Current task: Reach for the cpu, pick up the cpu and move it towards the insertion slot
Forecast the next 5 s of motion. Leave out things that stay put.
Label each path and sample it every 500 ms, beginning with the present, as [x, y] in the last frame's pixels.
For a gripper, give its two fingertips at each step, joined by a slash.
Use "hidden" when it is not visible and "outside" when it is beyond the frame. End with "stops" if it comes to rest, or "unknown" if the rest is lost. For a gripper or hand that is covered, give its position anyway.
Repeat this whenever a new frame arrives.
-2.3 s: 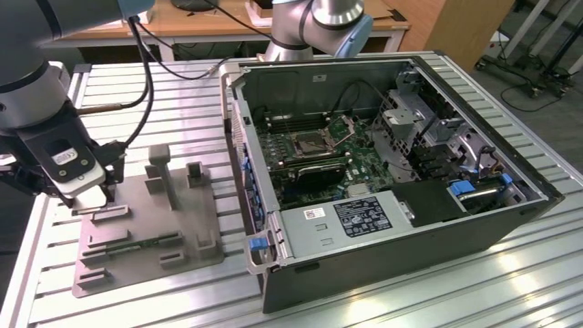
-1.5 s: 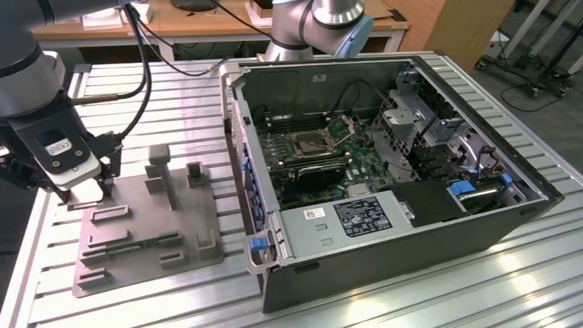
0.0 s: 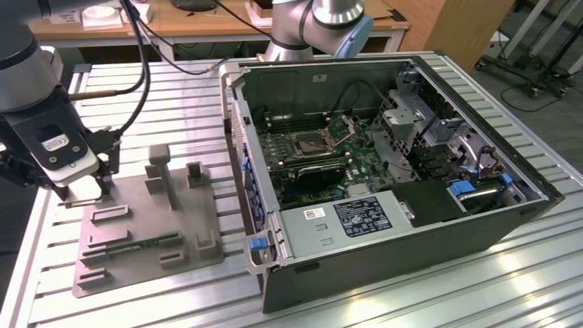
silver square CPU chip: [83, 192] [80, 189] [78, 185] [77, 184] [77, 184] [77, 184] [76, 182] [75, 181] [73, 179] [70, 174] [66, 167]
gripper: [135, 223]/[103, 230] [134, 221]/[101, 227] [132, 218]/[99, 224] [132, 218]/[98, 224] [132, 218]/[98, 224] [132, 218]/[98, 224] [131, 218]/[97, 224] [131, 218]/[97, 225] [130, 217]/[96, 223] [128, 213]/[94, 219] [126, 208]/[90, 214]

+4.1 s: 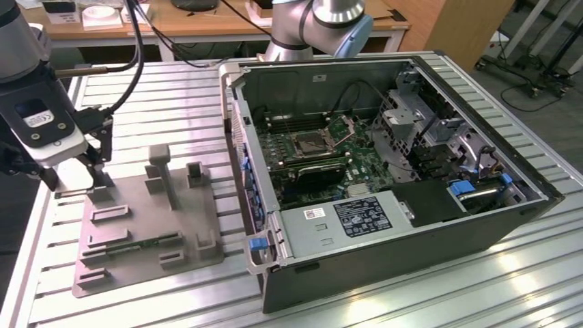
silver square CPU chip: [73, 179] [69, 172] [65, 166] [61, 160] [58, 155] [57, 154] [57, 154] [56, 153] [54, 150] [51, 146] [48, 142]
gripper: [130, 216]/[95, 222] [128, 212]/[93, 218] [125, 206]/[89, 212] [122, 200]/[85, 206] [120, 196]/[82, 202] [120, 196]/[82, 202] [120, 196]/[82, 202] [120, 195]/[82, 202] [119, 193]/[81, 200] [117, 191]/[79, 197] [115, 187]/[76, 193]

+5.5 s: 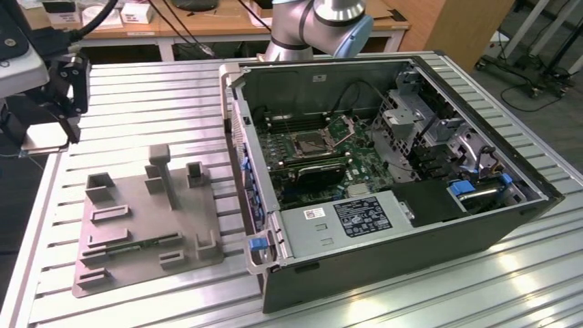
silver square CPU chip: [45, 138] [42, 133] [38, 128] [34, 123] [33, 122] [32, 121] [33, 120] [36, 120] [38, 119] stops
gripper: [113, 183]/[73, 189] [111, 179]/[71, 185] [109, 175]/[68, 181] [107, 171]/[65, 177] [106, 170]/[64, 176] [106, 169]/[64, 175] [108, 169]/[66, 175] [110, 169]/[68, 175] [111, 169]/[69, 175] stops

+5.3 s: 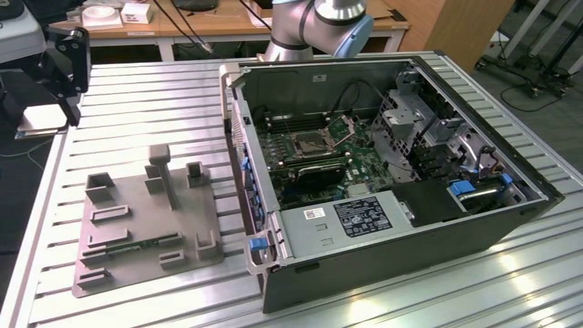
silver square CPU chip: [42, 119] [44, 119] [46, 119] [47, 119] [49, 119] [51, 118] [53, 118] [54, 118] [56, 118] stops
gripper: [115, 168]/[73, 174] [116, 168]/[74, 174] [117, 168]/[76, 174] [119, 168]/[77, 174] [120, 168]/[79, 174] [121, 167]/[80, 173] [123, 167]/[81, 173] [124, 167]/[83, 173] [125, 167]/[84, 173] [128, 167]/[87, 173] [130, 166]/[90, 172]

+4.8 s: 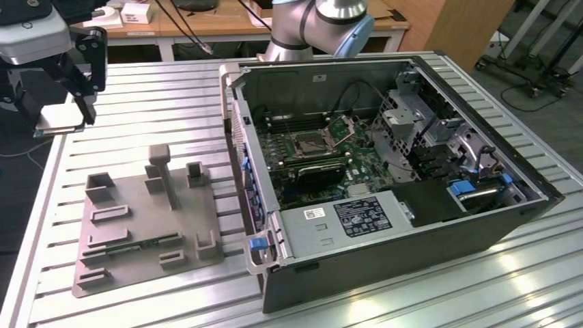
silver square CPU chip: [59, 118] [62, 118] [65, 118] [68, 118] [71, 118] [73, 117] [75, 117] [76, 117] [76, 117] [81, 116] [85, 116]
gripper: [129, 167]/[88, 172] [132, 166]/[91, 172] [135, 166]/[94, 172] [137, 165]/[96, 171] [138, 165]/[98, 171] [140, 165]/[100, 171] [141, 165]/[101, 171] [142, 165]/[102, 171] [142, 165]/[102, 170] [143, 165]/[103, 170] [149, 164]/[110, 169]

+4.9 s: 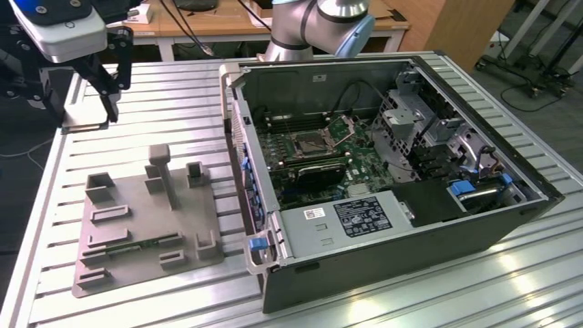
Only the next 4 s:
silver square CPU chip: [85, 116] [86, 116] [87, 116] [89, 116] [90, 115] [92, 115] stops

